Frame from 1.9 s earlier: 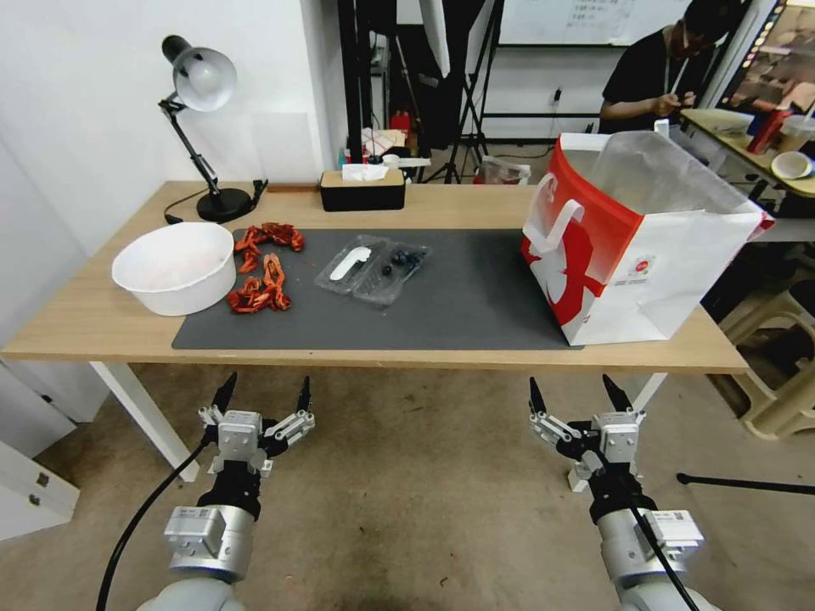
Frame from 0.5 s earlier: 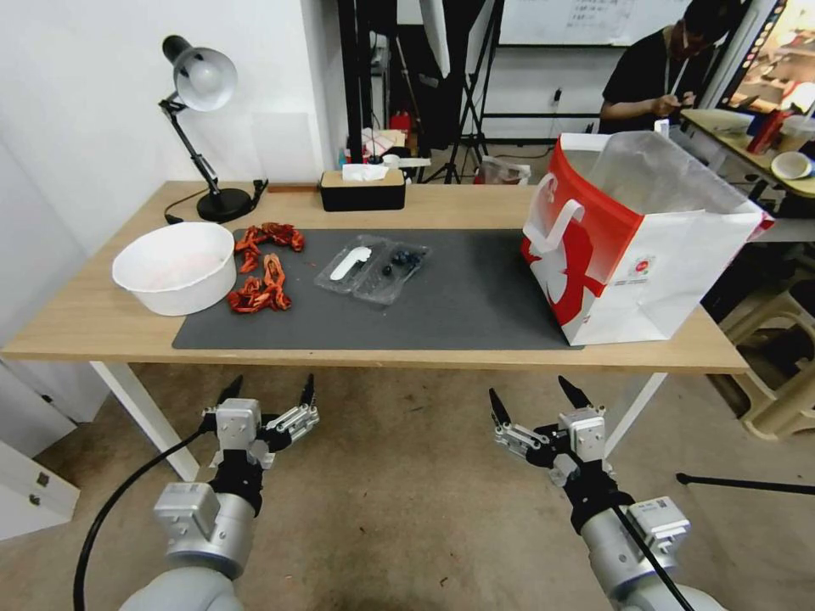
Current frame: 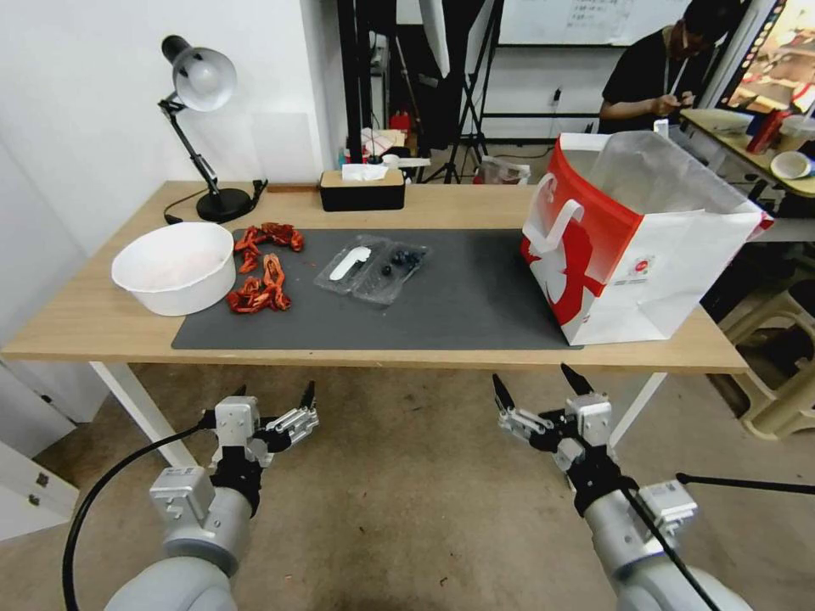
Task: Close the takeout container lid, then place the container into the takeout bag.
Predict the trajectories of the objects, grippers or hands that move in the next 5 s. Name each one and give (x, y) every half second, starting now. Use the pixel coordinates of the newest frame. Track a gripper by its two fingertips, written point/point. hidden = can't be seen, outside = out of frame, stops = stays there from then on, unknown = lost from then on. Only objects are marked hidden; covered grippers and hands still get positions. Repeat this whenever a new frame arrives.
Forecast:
robot's left gripper: (247, 388)/(312, 383) (231, 385)/(296, 377) (223, 392)/(287, 382) (222, 395)/(286, 383) (220, 393)/(285, 382) (220, 393)/(285, 382) (221, 393)/(285, 381) (223, 397)/(287, 384) (226, 396)/(289, 383) (240, 384)/(301, 371) (267, 376)/(319, 356)
robot's right gripper: (561, 366)/(496, 377) (505, 293)/(453, 304) (431, 260)/(381, 266) (422, 278)/(374, 284) (426, 284)/(379, 287) (438, 286)/(390, 287) (457, 285)/(410, 285) (473, 283)/(425, 282) (474, 265)/(426, 268) (526, 297)/(467, 307) (542, 374)/(476, 385)

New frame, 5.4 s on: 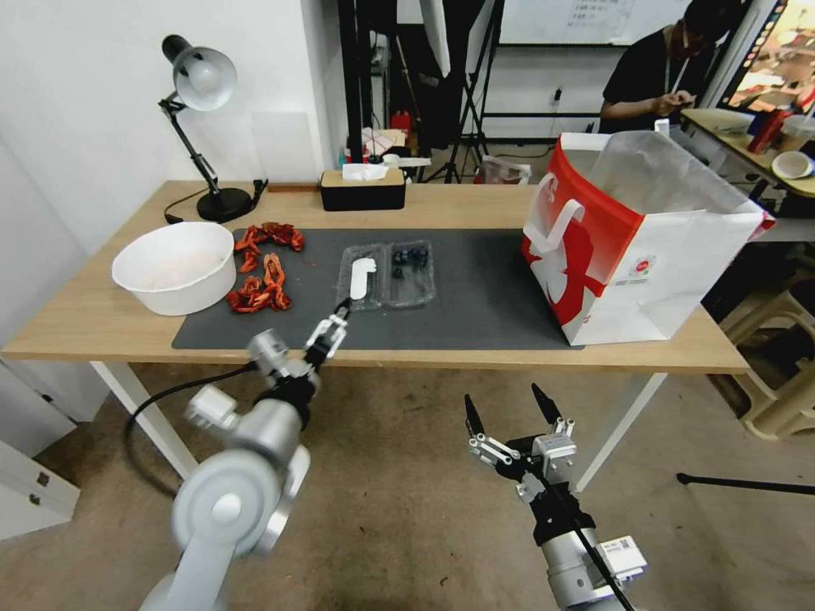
clear plastic takeout container: (386, 275) (386, 275) (386, 275) (386, 275) (386, 274) (391, 272) (408, 265) (415, 266) stops
robot's left gripper: (324, 338)/(349, 301) (364, 317)/(387, 280) (373, 314)/(397, 278) (374, 316)/(398, 280) (374, 312)/(397, 276) (373, 298)/(393, 261) (390, 270)/(413, 238) (418, 283)/(439, 255) (425, 288)/(434, 280) (425, 287)/(425, 287) (416, 287)/(416, 287)
robot's right gripper: (532, 386)/(467, 397) (536, 391)/(472, 401) (539, 390)/(475, 399) (542, 391)/(477, 399) (539, 396)/(475, 405) (536, 402)/(472, 410) (536, 404)/(472, 412) (534, 403)/(470, 411) (531, 373)/(470, 380) (526, 303)/(490, 290) (481, 271)/(450, 250)

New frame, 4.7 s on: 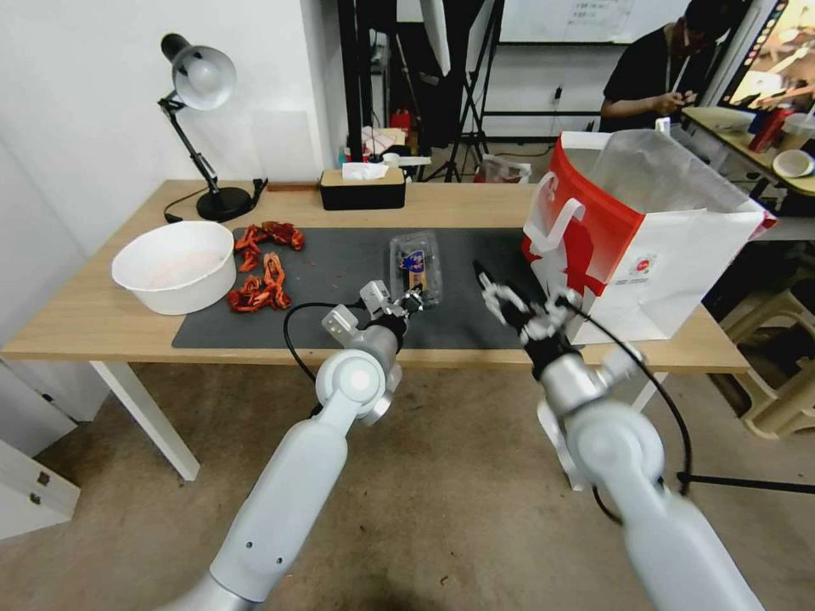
clear plastic takeout container: (415, 269) (415, 270) (415, 269) (414, 269) (410, 270) (408, 268) (406, 266) (409, 223) (593, 71) (670, 87) hidden
robot's left gripper: (422, 286)/(422, 286) (414, 287)/(415, 287) (411, 287)/(411, 287) (409, 286)/(409, 285) (404, 284)/(405, 284) (363, 277)/(363, 277) (285, 304)/(302, 303) (242, 369)/(292, 367) (245, 381)/(300, 378) stops
robot's right gripper: (507, 279)/(476, 260) (469, 266)/(436, 245) (441, 284)/(405, 265) (434, 286)/(405, 271) (427, 283)/(419, 278) (423, 278)/(423, 278) (420, 272)/(420, 272) (427, 220)/(427, 220) (616, 79)/(616, 79) (698, 125)/(685, 125) (703, 141)/(649, 140)

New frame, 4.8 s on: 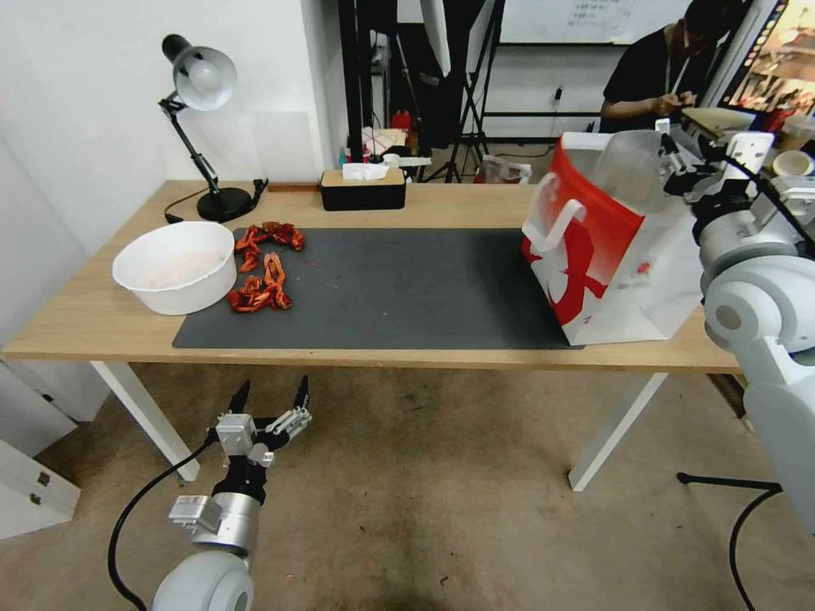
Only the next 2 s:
robot's right gripper: (707, 134)/(672, 133) (685, 148)/(613, 147) (613, 236)/(547, 244) (592, 367)/(532, 371) (585, 384)/(527, 387)

